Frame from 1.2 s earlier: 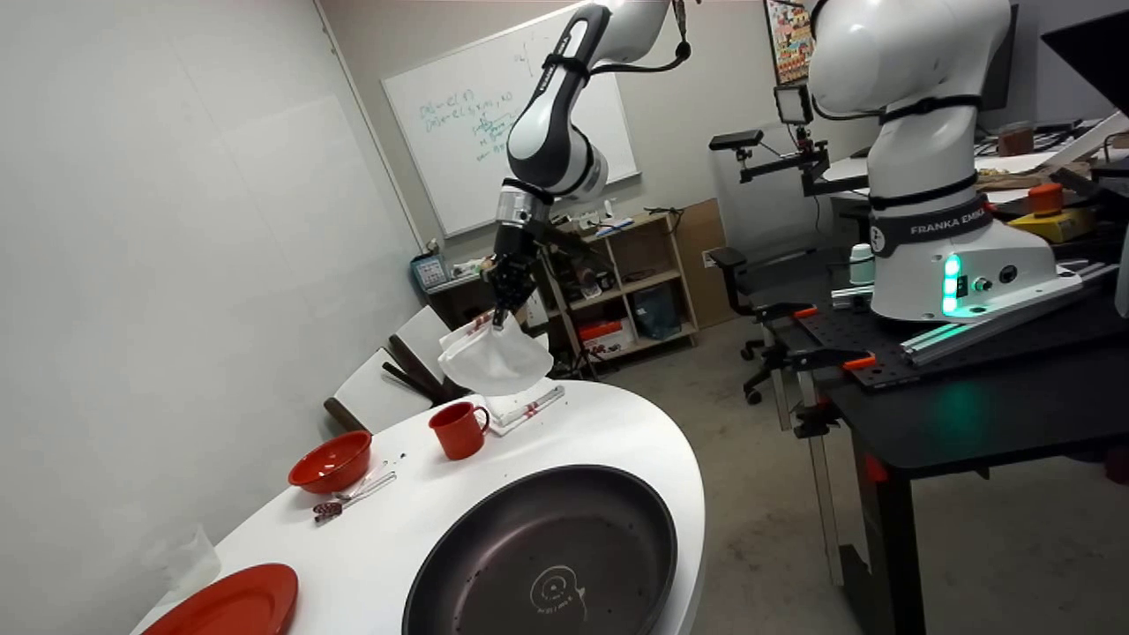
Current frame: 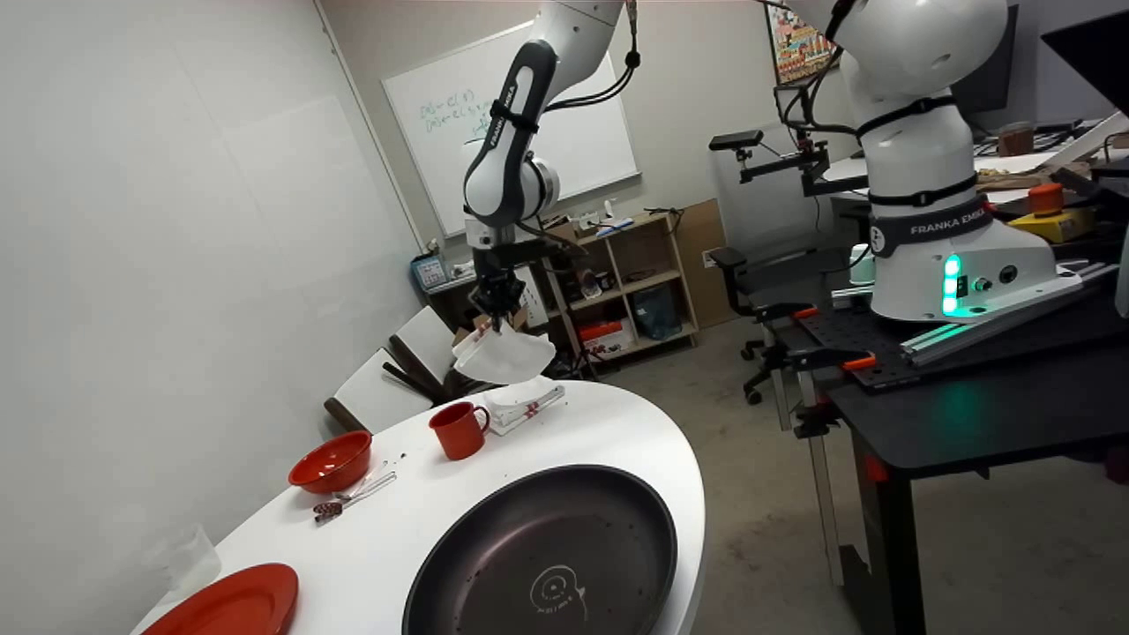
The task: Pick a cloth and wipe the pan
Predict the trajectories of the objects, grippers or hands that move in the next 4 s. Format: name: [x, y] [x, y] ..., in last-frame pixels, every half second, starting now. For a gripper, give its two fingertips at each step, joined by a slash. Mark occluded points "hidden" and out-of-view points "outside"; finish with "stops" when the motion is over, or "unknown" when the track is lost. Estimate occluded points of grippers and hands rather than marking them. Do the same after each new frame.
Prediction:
white cloth with red pattern: [503, 355] [510, 353] [510, 358] [505, 374] [506, 383] [511, 388] [516, 394] stops
gripper: [502, 332]/[499, 333] [506, 331]/[504, 333] [506, 337]/[503, 338] [495, 353]/[493, 355] [500, 377]/[498, 379] [502, 399]/[499, 402] [511, 392]/[490, 406] [505, 376]/[472, 397] [496, 354]/[462, 370]

